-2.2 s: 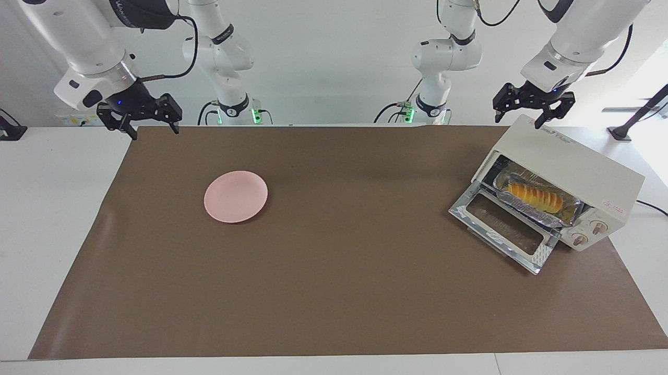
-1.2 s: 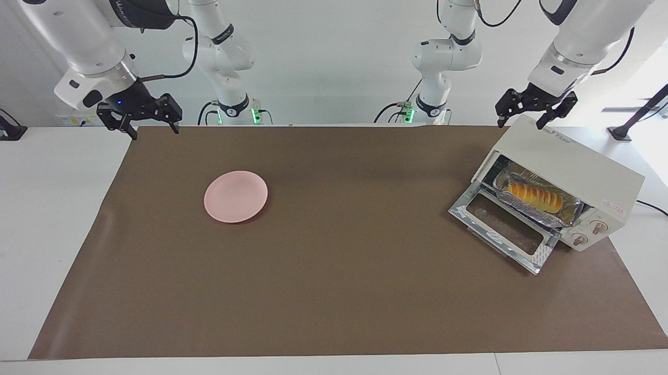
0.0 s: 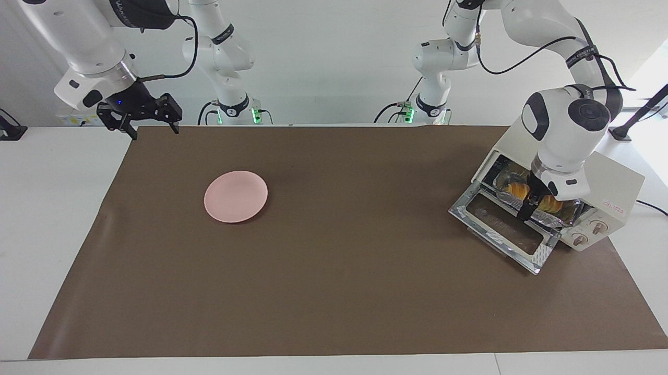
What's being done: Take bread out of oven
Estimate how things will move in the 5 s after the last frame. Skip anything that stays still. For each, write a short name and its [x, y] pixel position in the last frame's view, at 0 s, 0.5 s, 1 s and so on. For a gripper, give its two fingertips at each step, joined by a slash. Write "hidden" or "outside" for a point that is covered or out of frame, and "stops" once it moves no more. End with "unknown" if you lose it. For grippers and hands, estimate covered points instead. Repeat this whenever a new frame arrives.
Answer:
foil tray: [534, 197] [534, 197] [529, 202] [494, 223] [385, 208] [359, 215] stops
golden ridged bread loaf: [534, 196] [534, 196] [528, 203] [495, 224] [383, 214] [358, 220] stops
robot's left gripper: [524, 219]/[536, 196] [521, 223]/[530, 206] [520, 219]/[521, 216] [467, 233]/[467, 233] [355, 208]/[355, 208] [340, 215]/[341, 215] [340, 217]/[358, 217] [457, 176]/[489, 170] [495, 127]/[528, 124] [489, 132]/[523, 130] [489, 133]/[522, 130]
robot's right gripper: [136, 136]/[175, 131] [136, 136]/[175, 131] [136, 136]/[175, 131] [136, 136]/[175, 131] [136, 136]/[175, 131] [136, 136]/[175, 131] [137, 136]/[176, 131] [144, 137]/[183, 131] [224, 147]/[261, 145] [299, 179]/[331, 180] [320, 204]/[348, 206]

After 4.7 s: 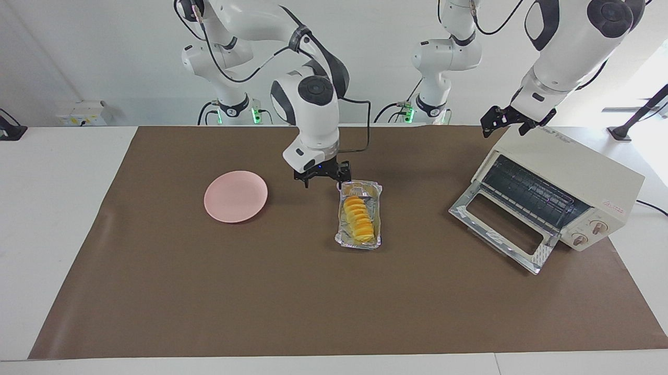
foil tray: [359, 215] [359, 215] [359, 215] [358, 215] [353, 217] [324, 230] [274, 252] [253, 264] [239, 272] stops
golden ridged bread loaf: [359, 220] [359, 220] [359, 220] [359, 220] [353, 222] [323, 234] [275, 256] [256, 267] [243, 275] stops
robot's right gripper: [309, 187]/[339, 188] [319, 207]/[347, 210] [317, 217]/[345, 219] [322, 219]/[341, 220] [333, 221]/[334, 221] [303, 231]/[303, 231] [236, 264]/[237, 263] [220, 280]/[220, 280] [207, 274]/[226, 269] [220, 268]/[253, 256] [227, 273]/[255, 262]

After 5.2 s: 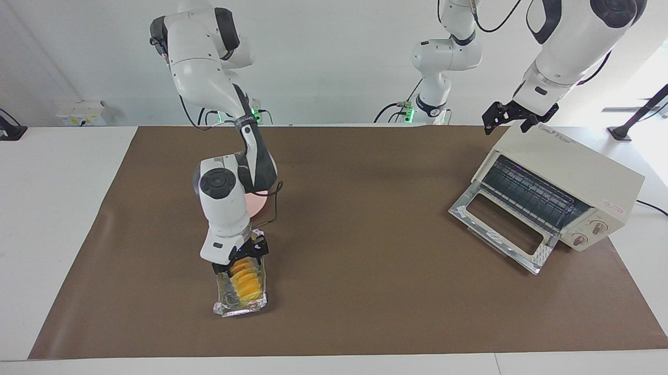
golden ridged bread loaf: [243, 275] [243, 276] [238, 261] [233, 222] [238, 185] stops
robot's right gripper: [230, 275]/[257, 263] [236, 273]/[243, 269] [232, 261]/[235, 260] [229, 208]/[233, 207] [234, 177]/[237, 176] [237, 182]/[239, 181] [230, 183]/[245, 180] [207, 170]/[237, 163] [168, 147]/[203, 138] [138, 127]/[176, 118] [137, 138]/[175, 130]

